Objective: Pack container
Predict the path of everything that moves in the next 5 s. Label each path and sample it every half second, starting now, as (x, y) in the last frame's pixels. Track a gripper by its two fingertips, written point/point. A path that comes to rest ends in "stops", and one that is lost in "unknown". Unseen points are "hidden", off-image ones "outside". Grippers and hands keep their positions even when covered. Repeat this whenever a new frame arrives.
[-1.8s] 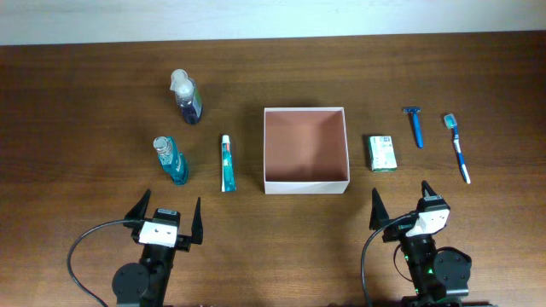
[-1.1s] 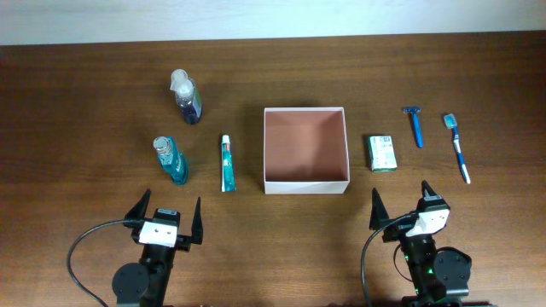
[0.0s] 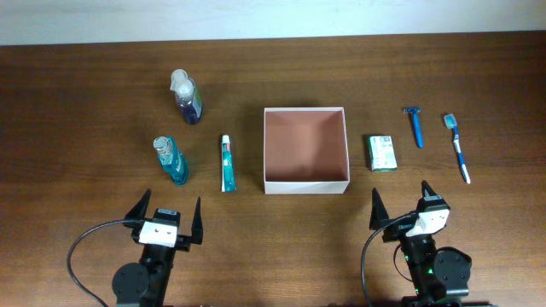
robot's left gripper: (151, 191)/(197, 199) (151, 191)/(197, 199) (151, 191)/(197, 199) (151, 191)/(197, 199) (156, 189)/(201, 200) (169, 188)/(213, 205) (143, 192)/(193, 203) (126, 176)/(182, 185) (159, 155)/(202, 153) (125, 139)/(173, 129) (137, 144)/(181, 136)

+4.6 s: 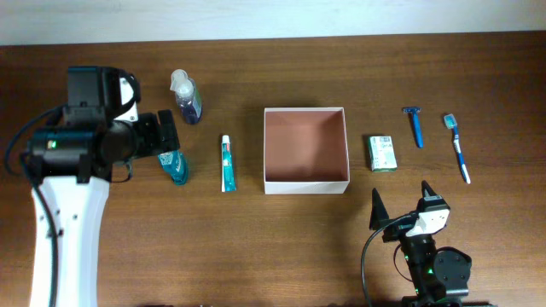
teal mouthwash bottle: (171, 161) (171, 161) (171, 161) (171, 161) (171, 161) (171, 161) (171, 161) (172, 161) (172, 157) (169, 136) (232, 91)
robot's left gripper: (124, 142)/(172, 132) (140, 148)/(183, 141) (148, 160)/(189, 153) (154, 158)/(194, 150) (155, 157)/(195, 149) (162, 159)/(186, 154) (162, 160)/(185, 156) (164, 159)/(180, 157) (164, 159)/(180, 157) (158, 131)/(176, 128) (224, 84)/(242, 85)

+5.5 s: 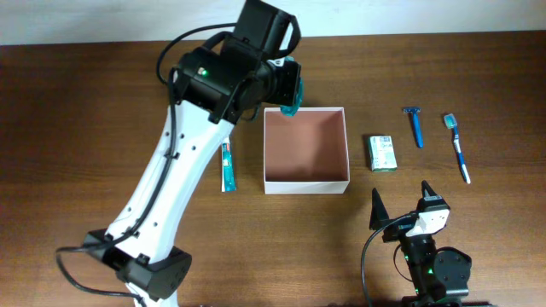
teal mouthwash bottle: (290, 90) (290, 109) (285, 117) (282, 123) (280, 128) (278, 130) stops
robot's left gripper: (274, 77)/(293, 80) (281, 96)/(298, 99) (278, 103)/(294, 105) (275, 111)/(290, 113) (275, 115)/(290, 117) (274, 118)/(289, 120) stops

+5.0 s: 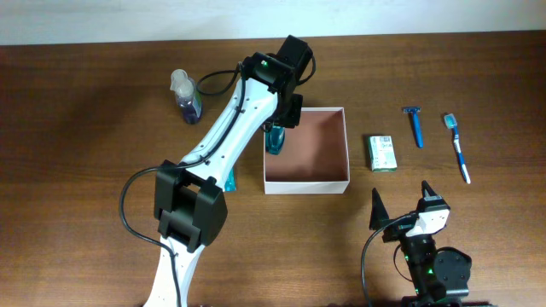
robot's left gripper: (272, 118)/(287, 120) (272, 120)/(287, 122) (267, 119)/(292, 123) (264, 114)/(293, 117) (242, 76)/(276, 78) (174, 70)/(220, 65) (134, 56)/(181, 53) (155, 66)/(197, 68) (161, 79)/(200, 80) (169, 84)/(199, 86) (174, 84)/(194, 85)

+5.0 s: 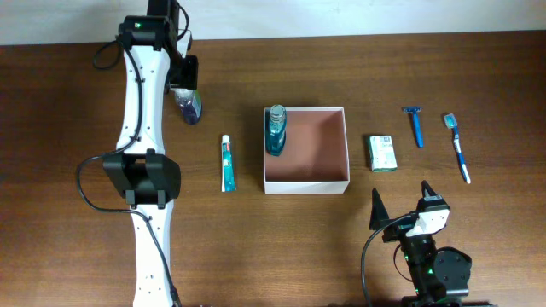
purple soap pump bottle: (187, 98) (186, 98) (185, 97) (185, 99) (185, 99) (184, 102) (197, 89) (210, 75) (261, 65) (309, 86) (320, 110)
robot's left gripper: (174, 84)/(194, 85) (177, 84)/(192, 85) (177, 83)/(191, 83) (179, 83)/(190, 83) (179, 83)/(190, 84) (178, 85)/(189, 86) (181, 85)/(192, 85) (183, 58)/(195, 58) (269, 18)/(277, 21) (321, 45)/(330, 49) (336, 74)/(343, 78)

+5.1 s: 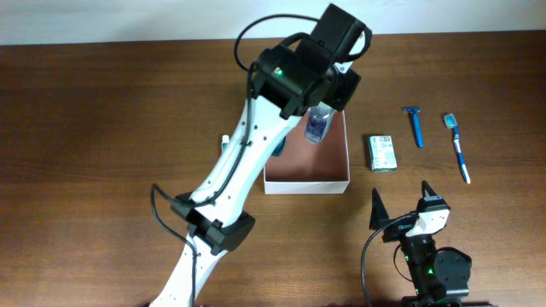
purple soap pump bottle: (321, 115) (318, 127) (311, 127) (303, 126) (305, 122) (307, 122) (304, 125) (300, 125) stops
robot's left gripper: (335, 80)/(342, 84) (333, 92)/(340, 96) (321, 98)/(327, 101) (313, 94)/(320, 98) (312, 93)/(321, 97) (313, 95)/(321, 99) (308, 99)/(321, 105) (304, 102)/(315, 107) (300, 100)/(312, 106) (297, 96)/(316, 104) (273, 55)/(312, 69)

